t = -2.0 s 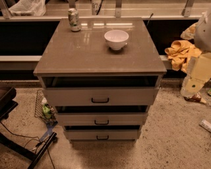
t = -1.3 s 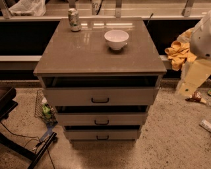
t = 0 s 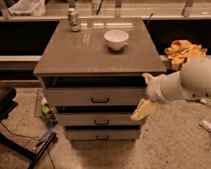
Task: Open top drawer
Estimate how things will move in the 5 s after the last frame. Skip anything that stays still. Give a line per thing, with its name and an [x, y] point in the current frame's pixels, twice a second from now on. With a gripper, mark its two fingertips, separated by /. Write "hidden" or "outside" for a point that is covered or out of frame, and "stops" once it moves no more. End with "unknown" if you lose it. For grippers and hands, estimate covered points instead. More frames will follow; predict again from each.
grey top drawer with black handle: [101, 91] [101, 91] [101, 91] [101, 91] [101, 91] [101, 91] [101, 91] [100, 92] [100, 94] [100, 96] [100, 96]
robot gripper with yellow fingers: [132, 119]/[143, 75] [127, 115]/[140, 75] [127, 117]/[140, 77] [127, 118]/[138, 79] [126, 114]/[137, 79] [125, 111]/[136, 78] [124, 109]/[134, 82] [125, 102]/[132, 84] [127, 98]/[131, 88] [130, 102]/[132, 92] [130, 102]/[132, 92]

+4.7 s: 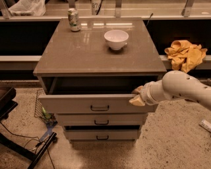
robot gripper with yellow fingers: [130, 102]/[132, 92] [130, 102]/[132, 92] [130, 102]/[132, 92] [130, 102]/[132, 92] [129, 102]/[132, 92] [129, 102]/[132, 92] [129, 102]/[132, 92] [129, 102]/[131, 92] [129, 101]/[131, 92] [129, 103]/[131, 94] [130, 105]/[132, 97]

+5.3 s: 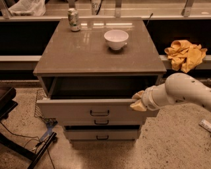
grey top drawer with black handle: [100, 99] [100, 100] [99, 102] [99, 102] [100, 102] [100, 102] [100, 102] [100, 103] [100, 105] [100, 106] [100, 108]
robot gripper with yellow fingers: [130, 106]/[132, 98] [131, 107]/[133, 99] [131, 110]/[133, 102] [130, 113]/[133, 102] [128, 120]/[134, 97] [130, 125]/[138, 91] [131, 127]/[140, 90] [131, 123]/[136, 98] [130, 118]/[132, 107] [130, 120]/[132, 109] [130, 124]/[132, 112]

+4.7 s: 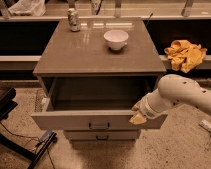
grey top drawer with black handle: [100, 107] [100, 109] [100, 111] [100, 112] stops
robot gripper with yellow fingers: [130, 121]/[132, 110] [131, 125]/[132, 114] [132, 127]/[134, 117] [134, 127]/[136, 120] [136, 126]/[137, 122] [136, 123]/[137, 119] [136, 119]/[137, 115] [135, 114]/[136, 110] [130, 113]/[131, 109] [117, 107]/[118, 104] [112, 106]/[113, 103]

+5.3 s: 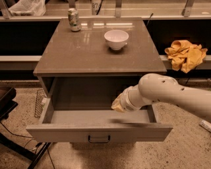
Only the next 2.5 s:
grey top drawer with black handle: [100, 114] [99, 117] [99, 123] [99, 126] [99, 131] [99, 131]
robot gripper with yellow fingers: [111, 107]/[112, 104] [113, 120]/[114, 117] [115, 132]/[116, 128] [117, 140]/[118, 135] [117, 144]/[118, 139] [116, 146]/[118, 139]

